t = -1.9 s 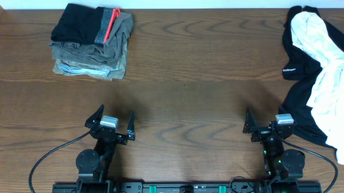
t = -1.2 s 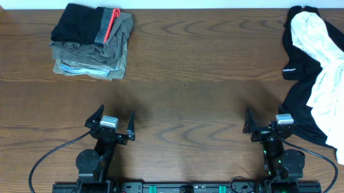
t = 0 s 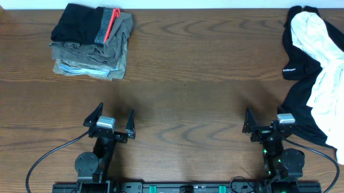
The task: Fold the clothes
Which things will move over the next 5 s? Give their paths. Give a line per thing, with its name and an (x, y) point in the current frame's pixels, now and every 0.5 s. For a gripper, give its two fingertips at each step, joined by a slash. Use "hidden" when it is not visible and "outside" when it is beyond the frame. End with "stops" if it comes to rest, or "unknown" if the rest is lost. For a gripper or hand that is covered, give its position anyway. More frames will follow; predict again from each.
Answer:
white t-shirt with robot print: (326, 83) (326, 83) (326, 83) (326, 83) (326, 83) (326, 83) (326, 83) (326, 83) (326, 83) (326, 83) (319, 76)
robot's left gripper: (104, 103)/(132, 109) (109, 94)/(137, 102) (119, 72)/(144, 78) (117, 65)/(142, 71) (122, 64)/(146, 68) (128, 48)/(151, 49) (148, 55)/(171, 60) (156, 57)/(179, 64) (155, 59)/(178, 66) (155, 60)/(178, 67) (146, 51)/(169, 57)
robot's right gripper: (248, 108)/(276, 106) (249, 104)/(277, 103) (251, 72)/(281, 72) (247, 34)/(278, 32) (266, 20)/(298, 19) (300, 15)/(329, 19) (306, 40)/(326, 45) (313, 52)/(325, 55) (313, 54)/(321, 57) (320, 57)/(320, 57) (305, 24)/(305, 24)

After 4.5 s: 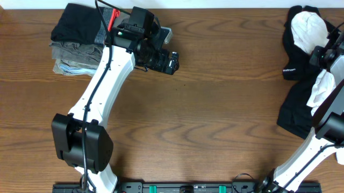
white t-shirt with robot print: (326, 83) (319, 76) (254, 79) (249, 81) (247, 79) (247, 79) (247, 79) (247, 79) (247, 79) (243, 80) (230, 83)
robot's left gripper: (155, 60)/(178, 67) (146, 51)/(169, 57) (112, 46)/(137, 46) (113, 57)/(137, 58) (155, 71)/(173, 84) (171, 60)/(187, 76) (181, 59)/(196, 73) (188, 63)/(200, 74) (193, 67)/(194, 67) (179, 66)/(179, 67) (166, 61)/(166, 61)
robot's right gripper: (320, 57)/(320, 57) (305, 24)/(305, 24) (219, 35)/(219, 35) (194, 43)/(194, 43) (193, 39)/(193, 39) (193, 39)/(193, 39) (193, 39)/(193, 39) (193, 39)/(193, 39) (193, 39)/(193, 39) (193, 39)/(194, 38) (196, 41)/(217, 38)

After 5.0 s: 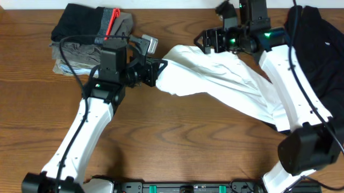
white t-shirt with robot print: (230, 83) (218, 83) (193, 79) (187, 78) (187, 78) (187, 78) (187, 76) (185, 73) (183, 71) stops
robot's left gripper: (166, 61)/(166, 61) (152, 53)/(152, 54) (121, 48)/(121, 48) (120, 49)/(120, 49) (120, 50)/(120, 50) (120, 51)/(121, 51) (120, 52)/(121, 52) (114, 54)/(114, 54) (108, 54)/(109, 54) stops
robot's right gripper: (196, 41)/(217, 38) (224, 76)/(252, 77) (224, 97)/(243, 98) (218, 114)/(230, 112) (218, 109)/(227, 107) (220, 109)/(225, 108) (240, 92)/(240, 92) (263, 67)/(263, 67) (269, 56)/(270, 56) (237, 71)/(262, 72) (235, 113)/(253, 113)

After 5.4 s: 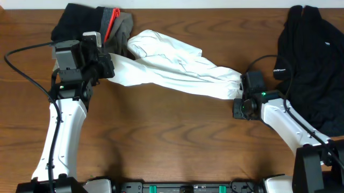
white t-shirt with robot print: (181, 70) (181, 70) (180, 71) (181, 72) (181, 72) (181, 72) (181, 72) (181, 72) (185, 70) (186, 60) (183, 61)
robot's left gripper: (109, 56)/(109, 56) (109, 56)/(109, 56) (109, 56)/(109, 56) (109, 56)/(109, 56) (109, 57)/(110, 57) (109, 57)/(110, 57) (110, 58)/(111, 58) (110, 58)/(111, 58) (109, 58)/(110, 58) (88, 30)/(89, 30) (59, 29)/(60, 29)
robot's right gripper: (237, 112)/(246, 112) (241, 111)/(241, 111) (245, 99)/(245, 99) (255, 89)/(255, 89) (245, 83)/(257, 86) (249, 89)/(257, 91) (246, 95)/(255, 99) (249, 90)/(255, 92) (254, 91)/(254, 91) (300, 34)/(300, 34) (325, 31)/(325, 31)

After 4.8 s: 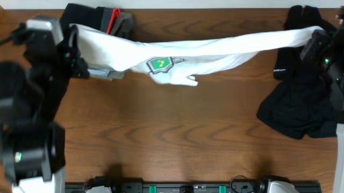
white t-shirt with robot print: (179, 53) (189, 75) (199, 56) (183, 20) (189, 47) (193, 66) (197, 64) (202, 62) (245, 97) (263, 99) (266, 99)
robot's left gripper: (72, 27)/(73, 27) (55, 18)/(56, 18) outside outside (109, 49)/(109, 49) (105, 84)/(106, 84) (103, 31)/(104, 31) (57, 28)/(58, 29) (81, 10)/(82, 10) (140, 31)/(141, 31) (185, 70)/(185, 70)
robot's right gripper: (317, 31)/(317, 31) (341, 19)/(341, 19) outside outside (291, 44)/(291, 44) (279, 81)/(279, 81) (295, 36)/(295, 36) outside (340, 12)/(340, 12) (325, 13)/(325, 13) (329, 14)/(329, 14)

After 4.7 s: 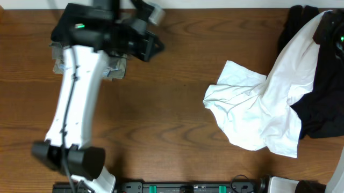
white t-shirt with robot print: (266, 99) (266, 99) (266, 99) (266, 99) (266, 99) (255, 91) (245, 83) (237, 75) (231, 69) stops
robot's left gripper: (165, 48)/(166, 48) (196, 85)/(197, 86) (201, 98)/(213, 107) (207, 100)/(219, 114) (209, 101)/(215, 108) (193, 93)/(193, 93) (144, 57)/(145, 57) (129, 59)/(151, 66) (167, 76)/(183, 90) (198, 100)/(209, 117) (211, 106)/(222, 122)
robot's right gripper: (327, 13)/(327, 13) (330, 15)/(330, 15) (329, 16)/(329, 16) (329, 17)/(329, 17) (329, 17)/(329, 17) (329, 17)/(329, 17) (328, 18)/(328, 18) (327, 18)/(327, 18) (327, 18)/(328, 18) (326, 21)/(327, 21) (326, 21)/(327, 21)

